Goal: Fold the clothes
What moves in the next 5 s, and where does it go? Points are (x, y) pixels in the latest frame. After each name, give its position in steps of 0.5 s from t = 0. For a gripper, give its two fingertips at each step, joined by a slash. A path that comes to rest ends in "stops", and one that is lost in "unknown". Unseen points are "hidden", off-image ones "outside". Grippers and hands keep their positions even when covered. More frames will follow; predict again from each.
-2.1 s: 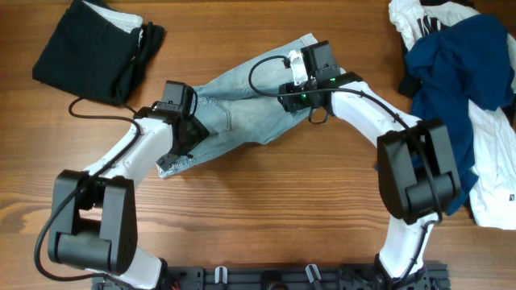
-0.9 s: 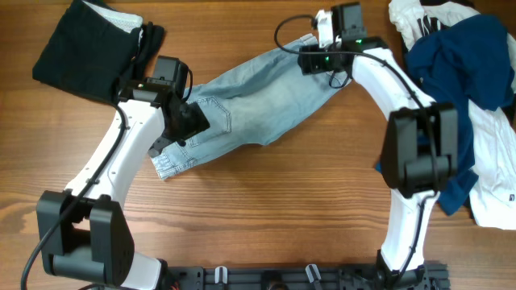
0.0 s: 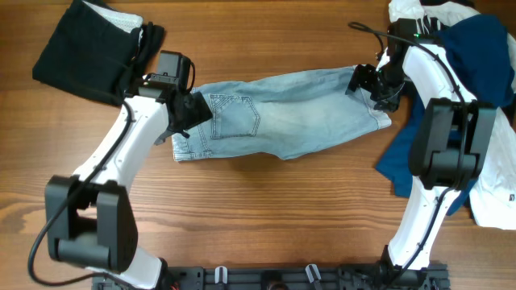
light blue denim shorts: (280, 115) (280, 115) (280, 115) (283, 115) (269, 109) (245, 101) (227, 92) (252, 89) (261, 85) (210, 75) (202, 72)
robot's left gripper: (167, 132)/(201, 115) (153, 132)/(187, 122) (173, 126)/(204, 121) (199, 127)/(200, 127) (158, 112)/(159, 111) (139, 79)/(141, 79) (163, 79)/(164, 79) (260, 63)/(261, 63) (203, 71)/(204, 71) (141, 55)/(143, 55) (148, 54)/(150, 53)
robot's right gripper: (348, 94)/(374, 108) (339, 87)/(367, 95) (338, 98)/(363, 105) (337, 95)/(361, 102) (331, 86)/(345, 90) (303, 90)/(307, 90) (294, 97)/(298, 98) (295, 91)/(297, 92) (350, 57)/(354, 58) (304, 68)/(308, 68) (280, 85)/(280, 85)

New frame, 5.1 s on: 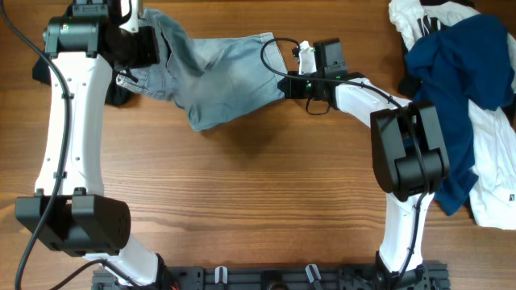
light blue denim shorts: (202, 72) (234, 70) (247, 68) (248, 68) (248, 68) (248, 68) (248, 68) (248, 68) (216, 81) (208, 84) (209, 86)
robot's left gripper: (149, 52)/(151, 52) (230, 49)/(231, 49) (237, 54)/(271, 48) (213, 66)/(249, 65) (226, 86)/(260, 95) (201, 116)/(235, 123) (200, 91)/(226, 93) (222, 98)/(222, 98) (172, 105)/(172, 105) (217, 59)/(253, 75) (221, 96)/(252, 113)
robot's right gripper: (280, 86)/(280, 86) (282, 87)/(282, 87) (309, 73)/(310, 73) (299, 52)/(321, 58) (337, 54)/(358, 66) (336, 60)/(357, 71) stops

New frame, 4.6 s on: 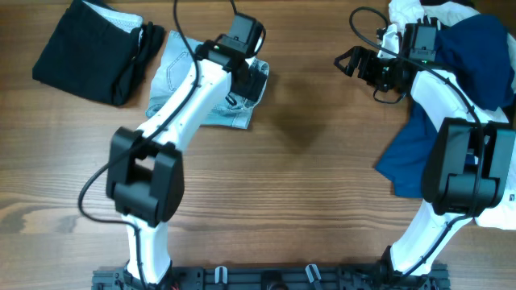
light blue denim shorts: (208, 84) (209, 86) (214, 92) (214, 92) (214, 92) (214, 91) (212, 89) (187, 77) (126, 51) (65, 25) (82, 43)
robot's left gripper: (219, 71)/(253, 87) (223, 98)/(253, 117) (226, 116)/(254, 139) (229, 123)/(255, 144) (234, 110)/(258, 139) (228, 114)/(249, 143) (228, 118)/(241, 136) (229, 107)/(232, 110) (159, 14)/(165, 16) outside/(54, 0) (83, 48)/(93, 50)

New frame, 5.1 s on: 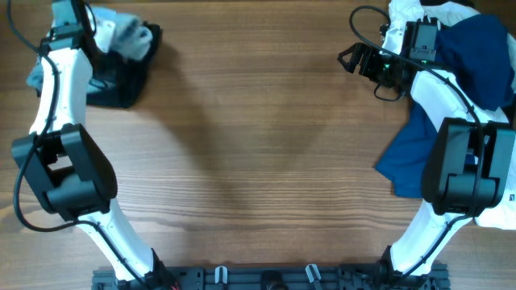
light blue denim shorts: (89, 48) (98, 55) stops
robot's left gripper: (91, 63)/(118, 70) (131, 53)/(170, 56) (130, 33)/(172, 38) (130, 33)/(172, 38) (130, 33)/(172, 39) (130, 34)/(173, 39) (130, 34)/(173, 39) (128, 39)/(171, 43) (116, 69)/(165, 78) (133, 143)/(178, 151) (132, 144)/(178, 152)
robot's right gripper: (340, 57)/(366, 68) (331, 65)/(358, 71) (351, 29)/(385, 38) (375, 9)/(413, 26) (386, 79)/(426, 88) (369, 144)/(404, 147) (361, 148)/(396, 148) stops

